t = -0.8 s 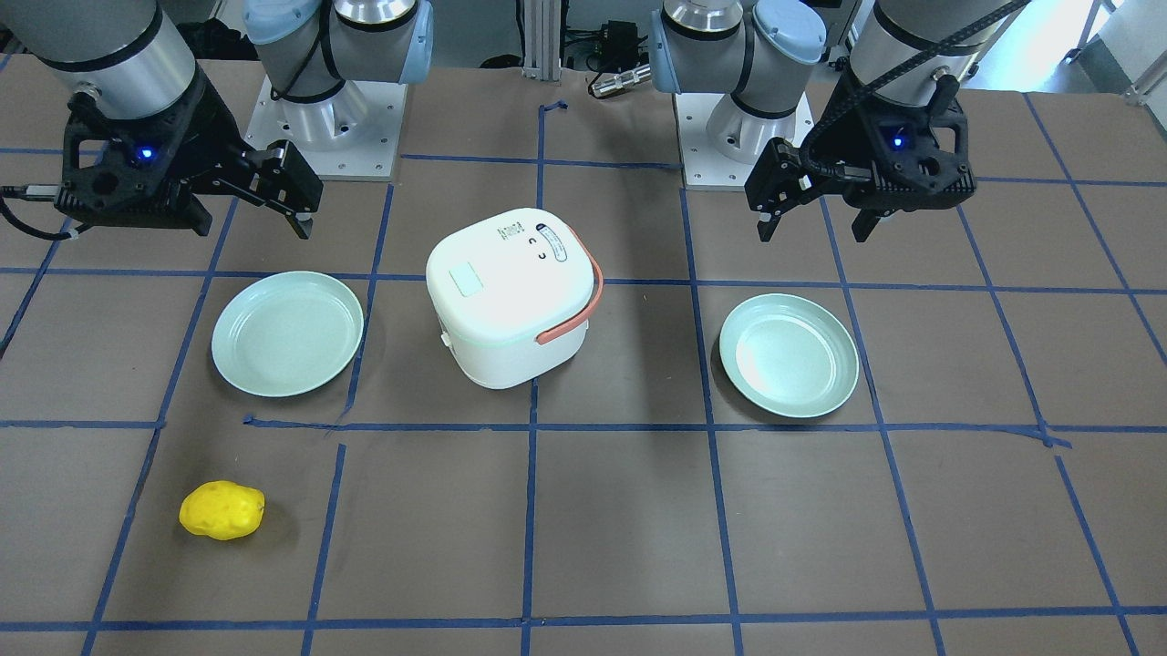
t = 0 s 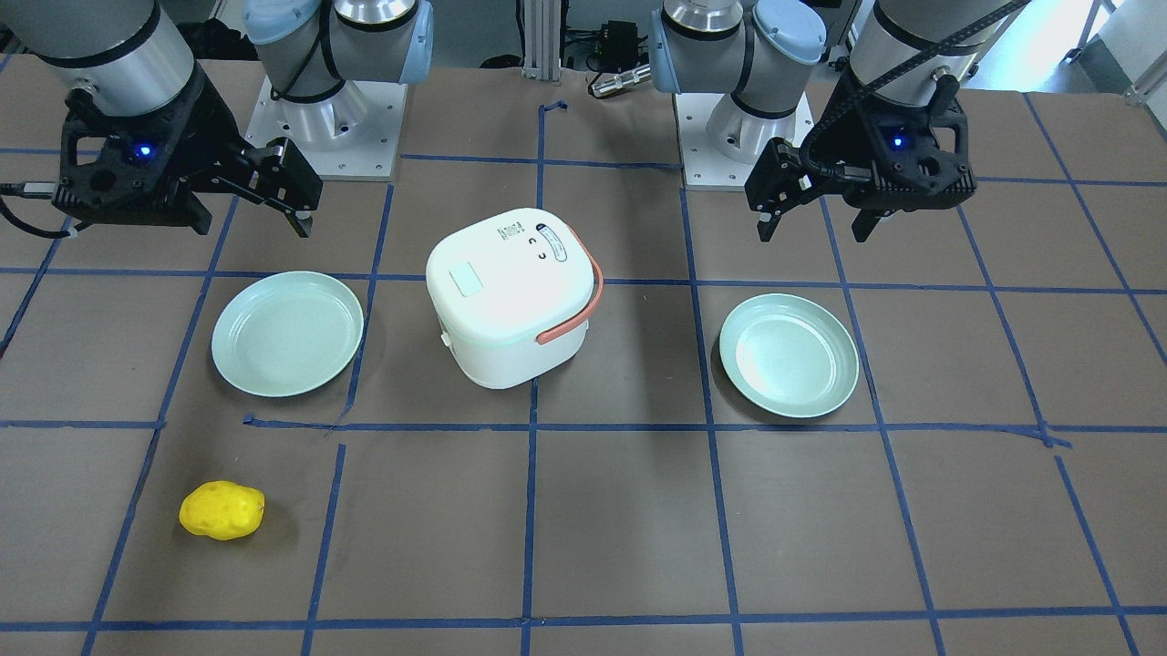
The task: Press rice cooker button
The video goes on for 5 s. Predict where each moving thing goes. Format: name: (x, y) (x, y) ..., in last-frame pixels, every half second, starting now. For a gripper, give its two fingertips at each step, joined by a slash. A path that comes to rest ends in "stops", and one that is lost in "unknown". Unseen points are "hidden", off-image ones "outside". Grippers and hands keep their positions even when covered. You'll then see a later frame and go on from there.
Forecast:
robot's right gripper: (302, 222)/(208, 216) (300, 224)/(206, 218) (301, 226)/(207, 220) (299, 228)/(211, 221) (293, 227)/(267, 226) (355, 221)/(355, 221) (410, 242)/(410, 242) (432, 250)/(432, 250) (442, 249)/(442, 249) (449, 251)/(449, 251) (451, 257)/(451, 257)

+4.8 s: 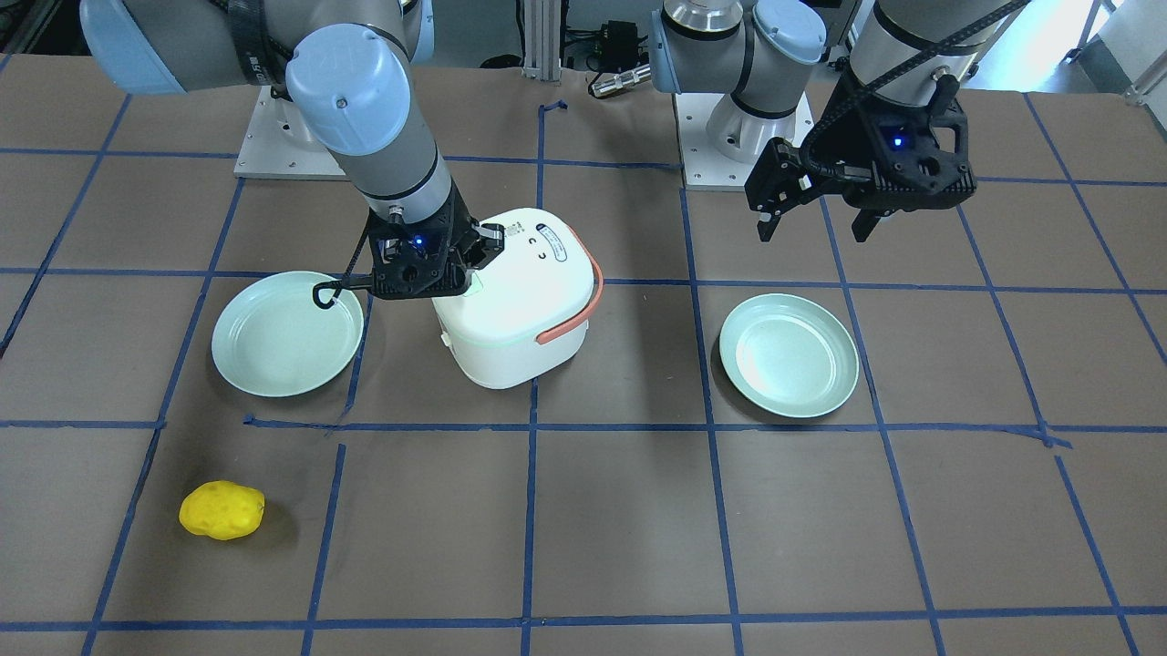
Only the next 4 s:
white rice cooker lid: (511, 270) (511, 268) (512, 267) (527, 247) (556, 209) (569, 193) stops
robot's right gripper: (451, 256)/(451, 256) (451, 257)/(451, 257) (451, 258)/(451, 258) (461, 255)/(456, 255) (499, 217)/(429, 218) (410, 235)/(320, 228) (293, 249)/(197, 239) (283, 232)/(186, 219) (283, 230)/(186, 217)

